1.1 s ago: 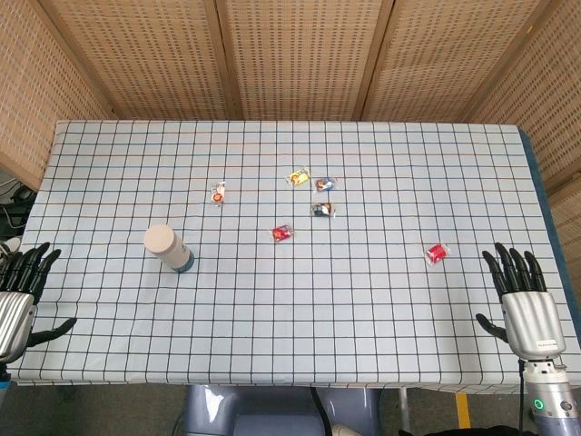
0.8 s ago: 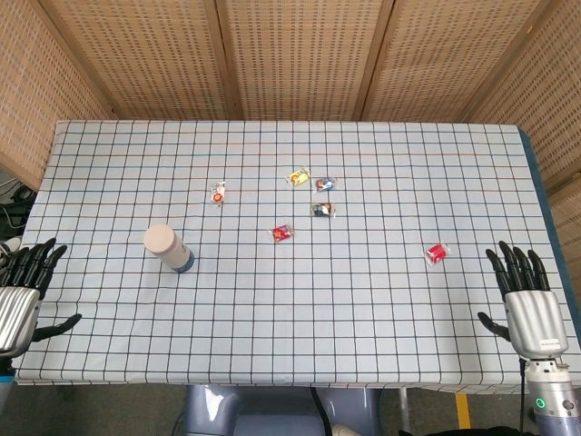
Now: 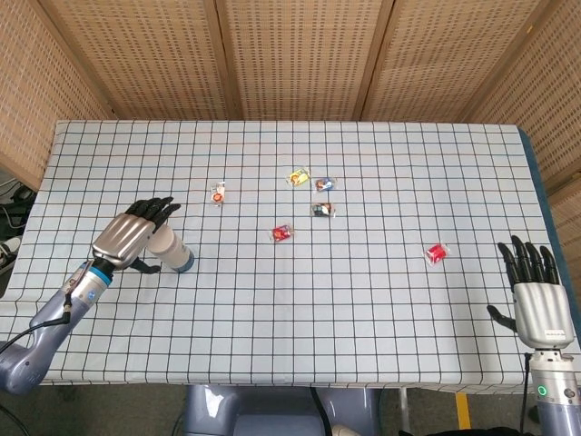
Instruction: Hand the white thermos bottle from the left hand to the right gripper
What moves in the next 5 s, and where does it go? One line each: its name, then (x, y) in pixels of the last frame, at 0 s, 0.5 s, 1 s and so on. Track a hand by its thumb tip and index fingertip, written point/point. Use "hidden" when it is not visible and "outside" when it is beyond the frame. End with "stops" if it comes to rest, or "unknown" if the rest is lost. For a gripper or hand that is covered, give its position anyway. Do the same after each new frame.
white thermos bottle: (169, 248) (169, 248) (171, 247) (212, 235) (264, 230) (296, 231) (306, 228) (306, 226) (310, 224) (325, 218) (341, 217)
left hand: (160, 269)/(180, 205) (166, 263)/(182, 227) (169, 260)/(174, 231) (209, 250)/(216, 217) (260, 247)/(269, 211) (293, 247)/(302, 212) (303, 244)/(311, 209) (304, 243)/(312, 208) (299, 242)/(313, 194) (253, 241)/(264, 159) (125, 248)/(101, 173)
right hand: (488, 307)/(499, 243) (492, 305)/(505, 242) (491, 306)/(504, 243) (428, 297)/(433, 231) (356, 281)/(355, 214) (315, 270)/(314, 206) (303, 264)/(309, 203) (300, 255)/(312, 211) (302, 252)/(317, 214) (315, 246)/(333, 211) (330, 245)/(350, 211)

